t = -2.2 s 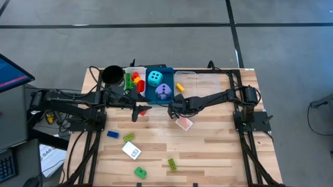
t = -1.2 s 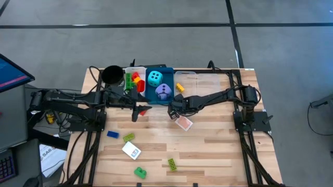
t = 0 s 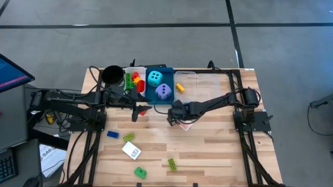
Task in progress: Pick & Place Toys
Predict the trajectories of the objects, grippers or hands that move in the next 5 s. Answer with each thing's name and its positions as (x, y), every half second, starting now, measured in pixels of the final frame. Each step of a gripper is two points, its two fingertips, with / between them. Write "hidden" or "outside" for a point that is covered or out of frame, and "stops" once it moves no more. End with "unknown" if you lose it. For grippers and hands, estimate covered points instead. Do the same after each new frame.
robot's right gripper: (177, 113)/(177, 113) (182, 115)/(183, 115) (183, 117)/(191, 114) (180, 113)/(188, 111) (178, 114)/(186, 112) (178, 115)/(186, 113) (178, 119)/(184, 117) (182, 115)/(190, 113) (181, 110)/(188, 108) (182, 106)/(189, 105) (183, 104)/(190, 103)

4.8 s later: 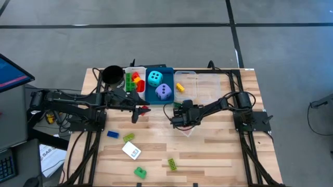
large blue block: hidden hidden hidden hidden (179, 106) (176, 109) (172, 116) (171, 123) (162, 123) (153, 124) (154, 121)
robot's left gripper: (150, 105)/(151, 110) (150, 106)/(151, 111) (150, 106)/(151, 111) (150, 106)/(151, 111) (150, 106)/(151, 111) (151, 106)/(151, 112) (151, 106)/(152, 111) (153, 111)/(152, 116) (154, 116)/(153, 120) (155, 118)/(154, 122) (154, 120)/(154, 121)
robot's right gripper: (183, 104)/(190, 104) (183, 105)/(190, 104) (184, 105)/(188, 105) (184, 107)/(188, 106) (179, 107)/(184, 106) (173, 108)/(177, 106) (171, 117)/(173, 113) (172, 124)/(174, 121) (156, 127)/(158, 123) (153, 126)/(154, 122) (153, 126)/(154, 122)

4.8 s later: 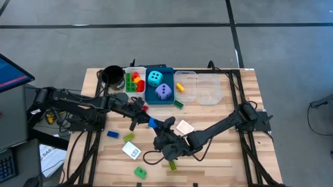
large blue block: (153, 123) (155, 119) (149, 99) (144, 96) (138, 92) (133, 89) stops
robot's left gripper: (154, 120)/(154, 121) (154, 118)/(154, 118) (148, 99)/(148, 99) (132, 80)/(132, 80) (131, 81)/(134, 83) (137, 103)/(139, 108) (137, 111)/(140, 116) (141, 115)/(144, 121) (141, 112)/(144, 118) (137, 110)/(141, 115) (137, 109)/(141, 113)
robot's right gripper: (153, 126)/(154, 122) (155, 129)/(158, 122) (164, 128)/(168, 123) (164, 120)/(168, 116) (164, 121)/(169, 116) (166, 129)/(169, 123) (171, 126)/(175, 121) (172, 123)/(176, 118) (156, 144)/(157, 138) (160, 156)/(159, 148) (170, 145)/(169, 136)

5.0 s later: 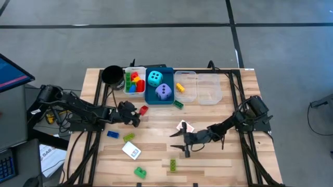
red brick: (144, 111) (144, 111) (144, 111) (144, 111) (144, 111) (144, 111) (145, 111) (147, 111) (145, 105) (143, 99) (144, 109)
robot's left gripper: (137, 109)/(141, 113) (138, 108)/(143, 114) (138, 107)/(144, 115) (139, 108)/(146, 115) (140, 107)/(148, 113) (141, 106)/(149, 113) (141, 108)/(145, 111) (146, 110)/(148, 113) (149, 106)/(150, 110) (141, 94)/(144, 98) (149, 107)/(149, 112)
robot's right gripper: (170, 145)/(169, 136) (170, 141)/(170, 133) (170, 141)/(170, 133) (169, 141)/(170, 132) (169, 141)/(170, 132) (169, 141)/(170, 132) (169, 141)/(170, 132) (169, 141)/(170, 132) (170, 141)/(170, 133) (170, 140)/(170, 132) (169, 127)/(171, 120)

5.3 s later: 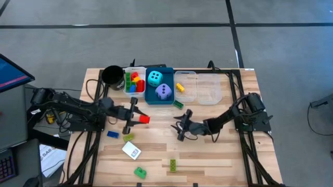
red brick: (145, 119) (146, 115) (147, 111) (153, 108) (161, 116) (165, 119) (166, 121) stops
robot's left gripper: (148, 116)/(147, 122) (126, 136)/(122, 141) (150, 109)/(149, 115) (156, 107)/(155, 112) (163, 117)/(162, 120) (168, 121)/(166, 124) (169, 125)/(168, 129) stops
robot's right gripper: (171, 125)/(173, 118) (172, 124)/(175, 118) (173, 123)/(176, 117) (176, 118)/(179, 111) (170, 122)/(172, 114) (166, 129)/(167, 121) (166, 129)/(167, 120) (165, 130)/(166, 122) (164, 127)/(165, 119) stops

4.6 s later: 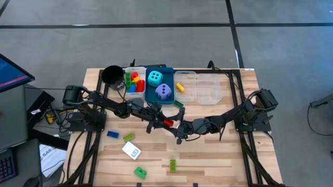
red brick: (169, 123) (169, 123) (169, 123) (169, 123) (168, 123) (168, 122) (169, 118) (172, 110) (182, 90) (185, 84) (188, 96)
robot's left gripper: (171, 124)/(169, 127) (171, 124)/(169, 127) (171, 124)/(169, 127) (171, 123)/(170, 127) (171, 124)/(169, 127) (171, 121)/(170, 126) (167, 118)/(165, 125) (152, 107)/(151, 115) (145, 103)/(146, 109) stops
robot's right gripper: (163, 125)/(164, 117) (163, 126)/(164, 118) (163, 126)/(164, 118) (163, 126)/(164, 118) (163, 126)/(164, 119) (163, 125)/(163, 118) (163, 124)/(164, 117) (167, 112)/(170, 106) (180, 87)/(186, 84) (183, 81)/(189, 77) (180, 86)/(187, 82)

